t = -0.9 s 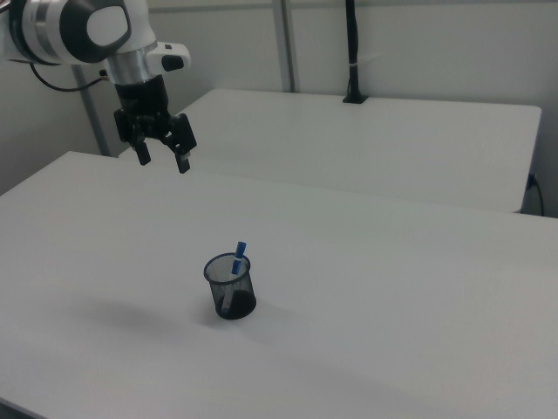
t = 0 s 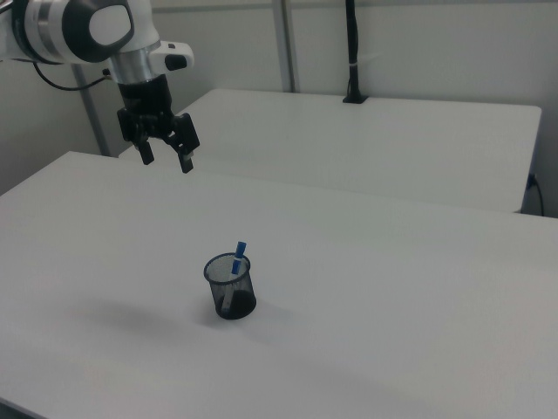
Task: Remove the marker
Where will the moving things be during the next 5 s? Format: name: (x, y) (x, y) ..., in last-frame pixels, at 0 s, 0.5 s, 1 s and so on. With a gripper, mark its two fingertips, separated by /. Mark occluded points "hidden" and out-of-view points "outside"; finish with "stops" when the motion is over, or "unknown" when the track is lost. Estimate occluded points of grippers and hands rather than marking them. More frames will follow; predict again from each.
blue and white marker: (234, 278) (234, 278) (234, 278) (234, 278) (234, 278) (234, 278) (234, 278) (227, 258) (220, 239) (211, 223) (176, 247)
gripper: (187, 170)/(151, 162) (191, 171)/(155, 163) (227, 184)/(190, 175) (259, 208)/(223, 199) (261, 234)/(234, 227) (255, 247)/(233, 241) (245, 250)/(230, 247) (243, 249)/(236, 248) (250, 222)/(243, 221) (220, 190)/(213, 188) (171, 214)/(164, 213)

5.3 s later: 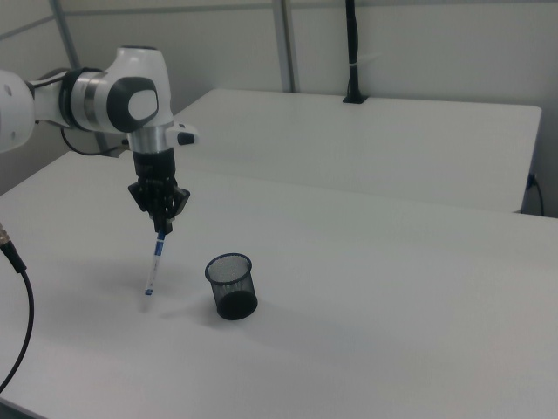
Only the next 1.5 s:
blue and white marker: (156, 260) (140, 261) (125, 263) (113, 264)
gripper: (167, 232)/(160, 231) (169, 235)/(160, 233) (182, 221)/(151, 214) (180, 178)/(146, 172)

